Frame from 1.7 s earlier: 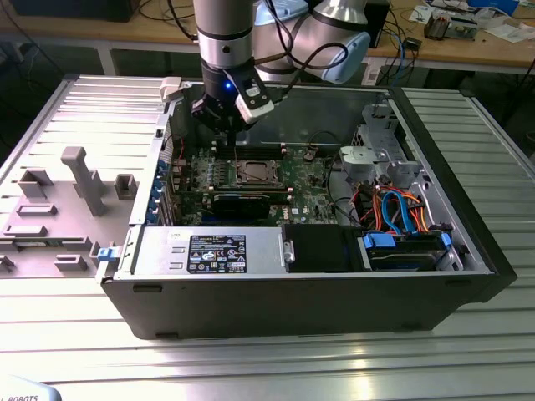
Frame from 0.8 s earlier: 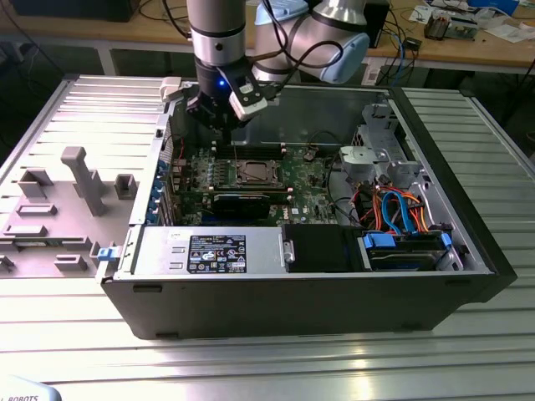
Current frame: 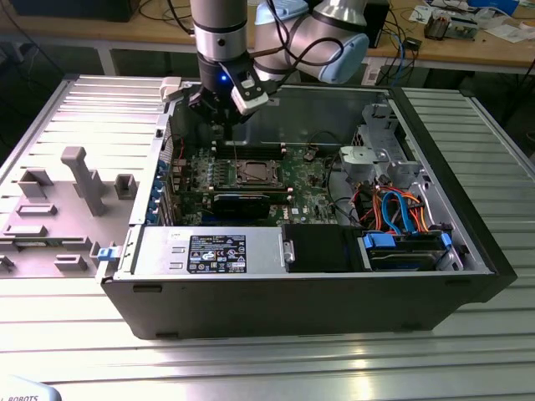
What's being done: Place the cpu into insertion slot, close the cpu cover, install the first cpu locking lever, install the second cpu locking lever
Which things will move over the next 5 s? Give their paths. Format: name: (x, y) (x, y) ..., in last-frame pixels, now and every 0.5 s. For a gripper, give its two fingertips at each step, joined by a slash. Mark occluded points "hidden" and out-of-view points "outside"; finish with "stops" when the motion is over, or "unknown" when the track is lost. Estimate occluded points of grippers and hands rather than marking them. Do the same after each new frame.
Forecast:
metal CPU locking lever: (235, 148) (236, 148) (237, 147) (238, 147) (248, 151) (252, 152) stops
gripper: (229, 137)/(229, 138) (231, 137)/(231, 137) (234, 137)/(233, 137) (235, 137)/(235, 137) (236, 137)/(236, 137) (237, 137)/(236, 137) (237, 137)/(236, 137) (237, 138)/(237, 138) (241, 138)/(240, 138) (243, 141)/(243, 141) (245, 145)/(245, 145)

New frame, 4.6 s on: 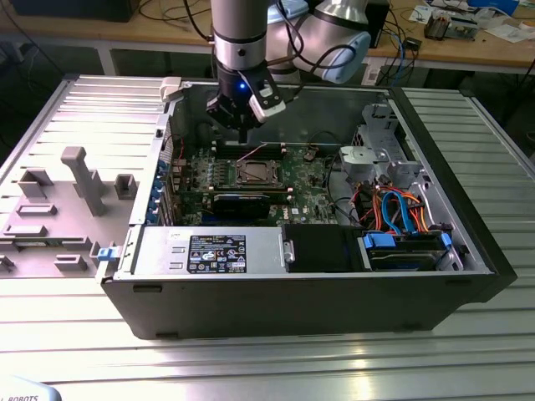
gripper: (244, 141)/(243, 141) (245, 146)/(245, 146) (245, 146)/(245, 146) (245, 146)/(245, 146) (246, 146)/(246, 146) (248, 148)/(248, 148) (250, 149)/(250, 149) stops

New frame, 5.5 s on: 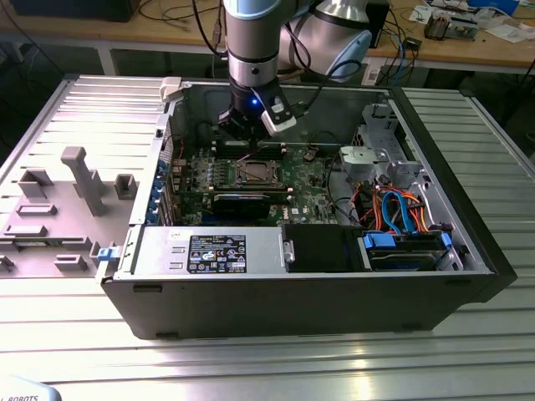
gripper: (254, 152)/(253, 152) (257, 153)/(257, 153) (261, 155)/(260, 155) stops

